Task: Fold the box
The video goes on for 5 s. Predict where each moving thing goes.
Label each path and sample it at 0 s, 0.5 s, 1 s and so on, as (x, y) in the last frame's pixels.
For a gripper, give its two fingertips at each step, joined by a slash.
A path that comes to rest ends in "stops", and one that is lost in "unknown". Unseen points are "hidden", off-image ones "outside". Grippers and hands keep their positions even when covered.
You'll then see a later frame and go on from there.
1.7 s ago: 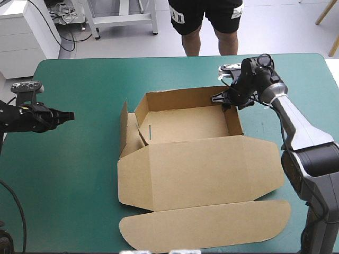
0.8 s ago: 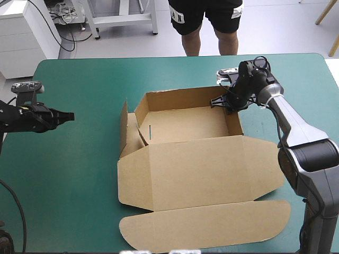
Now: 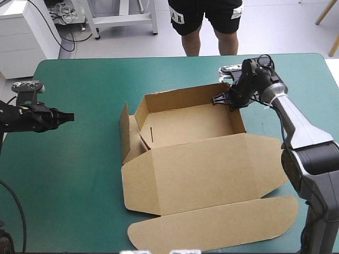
brown cardboard box: (203, 168) (202, 151) (201, 135) (193, 140) (185, 145) (176, 150) (158, 157) (158, 162) (159, 164) (157, 167) (153, 170)
left gripper: (73, 115)/(73, 119) (81, 111)/(81, 115) (89, 107)/(89, 111) (95, 106)/(95, 109) (102, 104)/(102, 108) (108, 102)/(108, 106) (109, 102)/(109, 105) (112, 116)/(112, 120) (110, 124)/(109, 127) (104, 126)/(102, 128) (98, 127)/(95, 130)
right gripper: (230, 111)/(235, 110) (242, 95)/(246, 94) (252, 80)/(256, 80) (239, 83)/(243, 82) (226, 85)/(231, 85) (213, 88)/(217, 87) (192, 94)/(196, 93) (185, 98)/(189, 98) (184, 101)/(188, 100) (184, 104)/(188, 103) (184, 107)/(189, 107)

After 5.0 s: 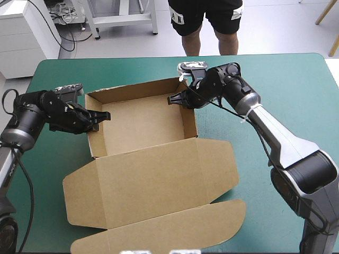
brown cardboard box: (153, 170) (161, 171) (169, 172) (176, 173) (178, 173) (179, 172) (179, 172) (179, 172) (179, 172) (180, 172) (186, 170)
left gripper: (97, 128)/(95, 130) (109, 127)/(106, 129) (121, 126)/(118, 128) (132, 126)/(128, 127) (141, 131)/(122, 129) (147, 124)/(123, 122) (142, 104)/(120, 106) (117, 87)/(100, 93) (83, 132)/(77, 143) (76, 181)/(85, 205) (77, 200)/(85, 228)
right gripper: (184, 107)/(189, 107) (193, 111)/(197, 110) (202, 114)/(206, 113) (211, 117)/(215, 116) (208, 122)/(225, 117) (211, 116)/(228, 112) (215, 104)/(232, 102) (220, 102)/(236, 101) (218, 117)/(233, 115) (216, 124)/(227, 122) (222, 121)/(226, 120)

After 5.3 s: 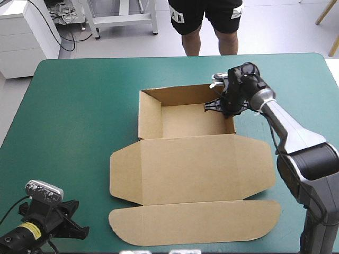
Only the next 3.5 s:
brown cardboard box: (192, 167) (262, 141) (285, 146) (297, 151) stops
right gripper: (226, 118)/(230, 117) (309, 106)/(313, 106) outside outside outside (331, 146)/(338, 148) (310, 184)/(330, 183) (290, 229)/(319, 222)

